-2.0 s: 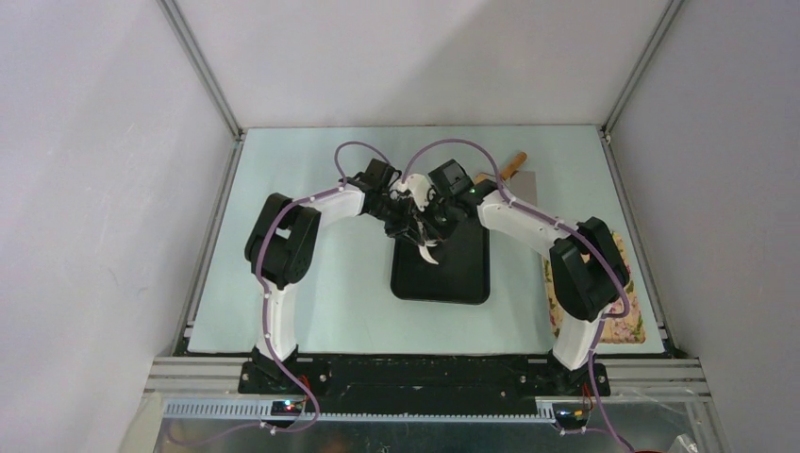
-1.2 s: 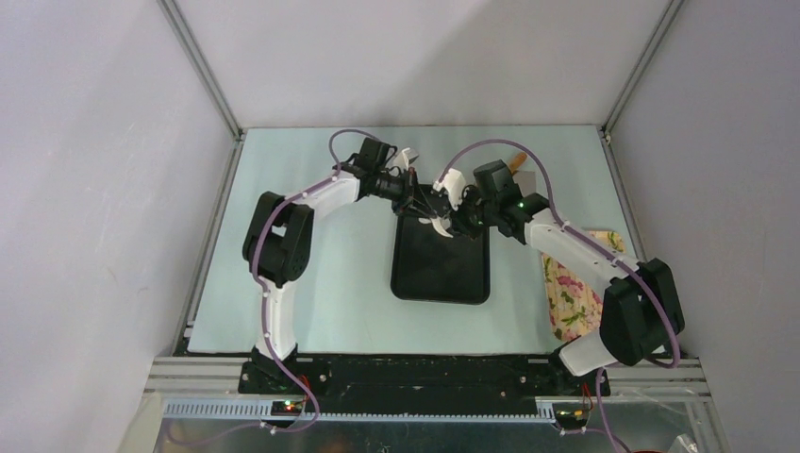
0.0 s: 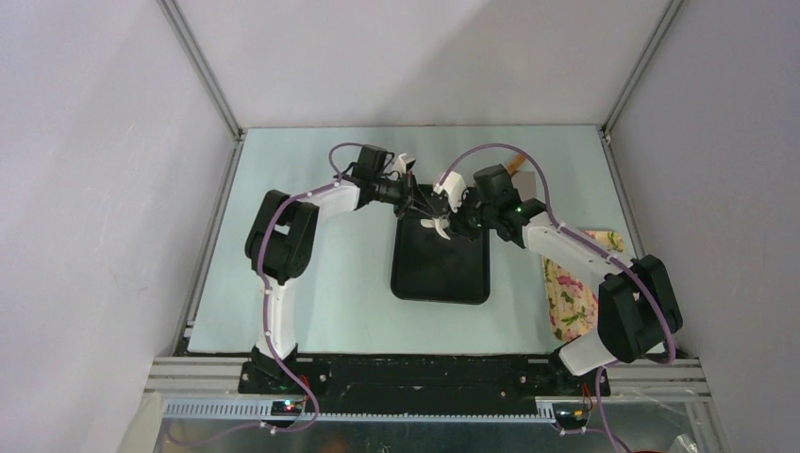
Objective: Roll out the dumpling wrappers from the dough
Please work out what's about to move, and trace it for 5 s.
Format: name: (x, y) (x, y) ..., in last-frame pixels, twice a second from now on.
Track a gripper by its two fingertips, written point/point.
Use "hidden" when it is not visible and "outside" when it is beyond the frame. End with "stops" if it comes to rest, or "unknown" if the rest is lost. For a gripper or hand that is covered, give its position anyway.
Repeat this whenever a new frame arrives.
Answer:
metal ring cutter: (446, 224) (446, 223) (446, 223) (447, 222) (441, 221) (428, 224) (423, 223) (427, 222) (439, 220) (441, 224) (441, 230)
large white dough scrap: (436, 226) (435, 223) (434, 219) (432, 215) (428, 211) stops
robot's left gripper: (438, 216)/(438, 216) (439, 215)/(439, 215) (439, 205)/(439, 205) (433, 199)/(433, 199) (431, 198)/(431, 198) (431, 196)/(431, 196) (432, 197)/(432, 197) (433, 199)/(433, 199) (433, 192)/(433, 192) stops
robot's right gripper: (449, 228)/(449, 228) (451, 229)/(451, 229) (448, 234)/(448, 234) (457, 230)/(457, 230) (442, 223)/(442, 223) (431, 230)/(431, 230) (426, 224)/(426, 224) (429, 234)/(429, 234) (447, 235)/(447, 235) (448, 221)/(448, 221) (439, 231)/(439, 231)

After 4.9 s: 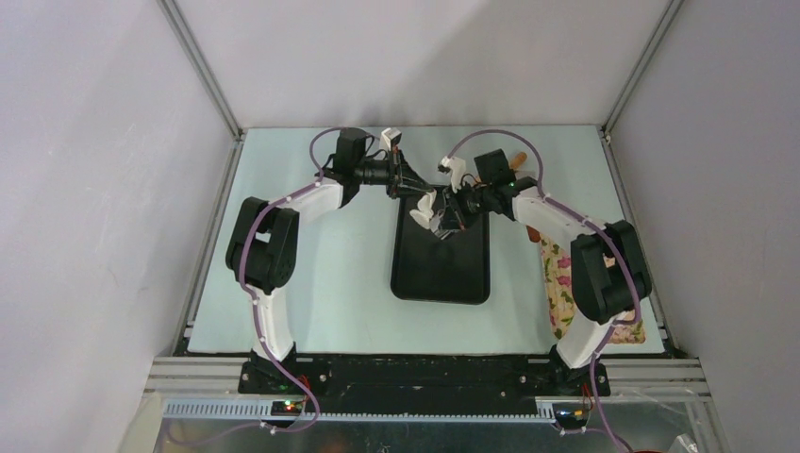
metal ring cutter: (441, 226) (444, 233) (444, 229) (457, 222) (478, 218) (474, 211) (459, 196) (446, 197) (447, 199) (465, 204) (460, 201)
large white dough scrap: (424, 210) (430, 211) (430, 205) (432, 202) (442, 200) (448, 197) (446, 199) (445, 205) (443, 206) (446, 203) (445, 200)
robot's left gripper: (433, 190)/(433, 190) (434, 189)/(434, 189) (434, 186)/(434, 186) (434, 186)/(434, 186) (448, 189)/(449, 186) (450, 185)/(465, 171) (448, 193)/(465, 176) (448, 200)/(466, 181) (446, 198)/(463, 179) stops
robot's right gripper: (440, 226)/(440, 226) (439, 237)/(439, 237) (452, 218)/(452, 218) (450, 224)/(450, 224) (479, 218)/(479, 218) (480, 217)/(480, 217) (459, 197)/(459, 197) (444, 196)/(444, 196) (446, 203)/(446, 203) (463, 203)/(463, 203) (456, 201)/(456, 201)

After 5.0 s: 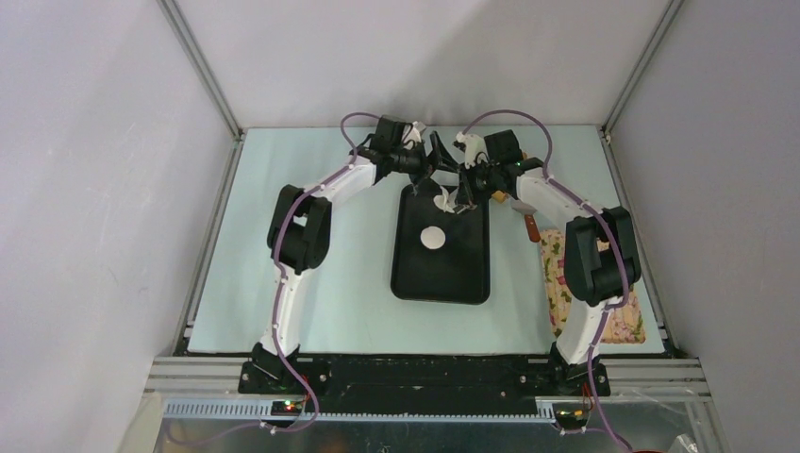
large white dough scrap: (445, 200) (445, 200) (443, 202) (443, 204) (444, 204) (446, 204) (448, 208) (448, 210) (450, 211) (444, 230) (444, 230)

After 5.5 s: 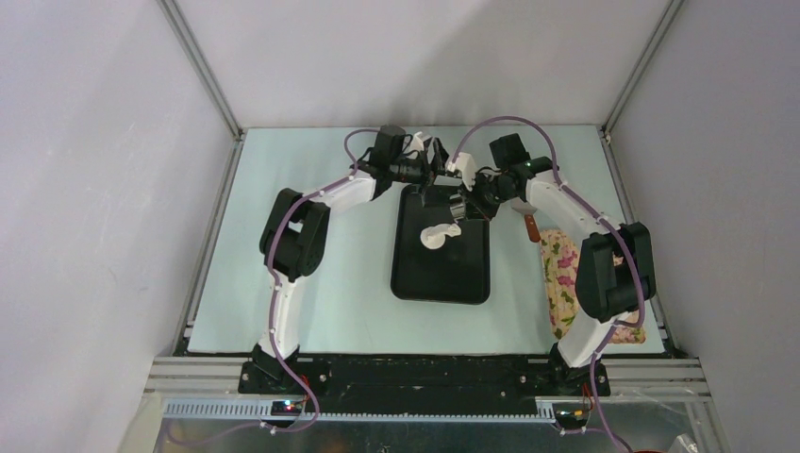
metal ring cutter: (458, 208) (464, 212) (463, 219) (443, 227) (452, 211) (462, 176) (446, 188) (452, 197) (458, 224) (450, 258) (451, 260)
thin white dough strip: (451, 201) (449, 202) (444, 196) (447, 190) (454, 186) (450, 176) (434, 175) (423, 180) (401, 179) (393, 177) (404, 183)
robot's left gripper: (456, 200)/(469, 177) (450, 195)/(462, 171) (447, 190)/(458, 165) (450, 180)/(460, 156) (454, 180)/(463, 156) (451, 181)/(460, 156) (452, 182)/(461, 157) (436, 184)/(452, 167) (394, 175)/(422, 179) (378, 165)/(409, 174) (390, 171)/(417, 175)
robot's right gripper: (467, 217)/(467, 217) (476, 222)/(476, 222) (470, 231)/(470, 231) (443, 237)/(443, 237) (455, 219)/(455, 219) (464, 184)/(464, 184) (448, 197)/(448, 197) (456, 203)/(456, 203) (462, 234)/(462, 234) (456, 272)/(458, 269) (456, 268)/(466, 250)

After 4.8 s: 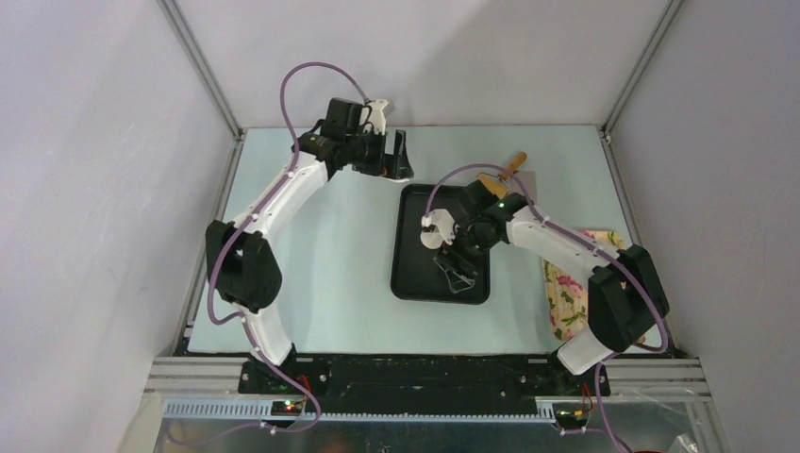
round white dough wrapper: (432, 237) (432, 237) (432, 237) (432, 237) (432, 237) (432, 237) (435, 228) (438, 216) (442, 205) (447, 220) (454, 245)
large white dough scrap: (444, 230) (444, 230) (444, 230) (444, 230) (444, 230) (444, 230) (444, 221) (445, 209) (446, 196) (450, 211) (453, 236)
thin white dough strip: (398, 180) (418, 188) (433, 197) (429, 199) (429, 201) (425, 202) (423, 202) (422, 201) (422, 199) stops
robot's left gripper: (385, 169)/(413, 174) (411, 182)/(436, 184) (426, 190)/(449, 192) (425, 193)/(449, 194) (427, 199)/(450, 199) (421, 199)/(444, 198) (423, 199)/(446, 196) (422, 198)/(445, 196) (420, 196)/(442, 193) (416, 195)/(438, 190) (415, 195)/(436, 189)
robot's right gripper: (453, 288)/(461, 269) (452, 198)/(463, 193) (438, 194)/(443, 194) (437, 204)/(442, 203) (449, 211)/(462, 209) (448, 237)/(463, 232) (450, 234)/(462, 230) (453, 227)/(453, 227) (450, 184)/(450, 184) (451, 200)/(451, 200) (461, 232)/(461, 232)

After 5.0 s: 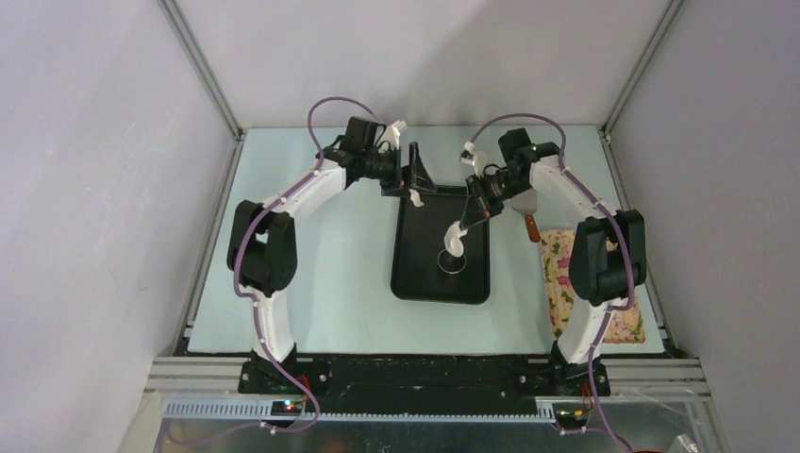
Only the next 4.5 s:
large white dough scrap: (454, 234) (446, 253) (449, 203) (448, 199) (437, 206) (435, 199) (444, 196) (453, 193) stops
thin white dough strip: (416, 198) (416, 198) (415, 195) (424, 190) (434, 184) (439, 185) (440, 188) (442, 190) (440, 192) (415, 185)
robot's left gripper: (415, 195)/(436, 189) (415, 195)/(436, 189) (414, 192)/(435, 186) (424, 188)/(443, 177) (435, 180)/(450, 164) (441, 190)/(455, 173) (443, 192)/(455, 173) (451, 176)/(456, 154) (441, 186)/(449, 164) (416, 176)/(442, 169)
robot's right gripper: (461, 227)/(461, 227) (452, 244)/(452, 244) (453, 196)/(456, 195) (438, 190)/(452, 194) (441, 185)/(443, 200) (442, 174)/(442, 186) (444, 179)/(450, 188) (437, 199)/(449, 203) (436, 187)/(454, 178) (436, 206)/(455, 190)

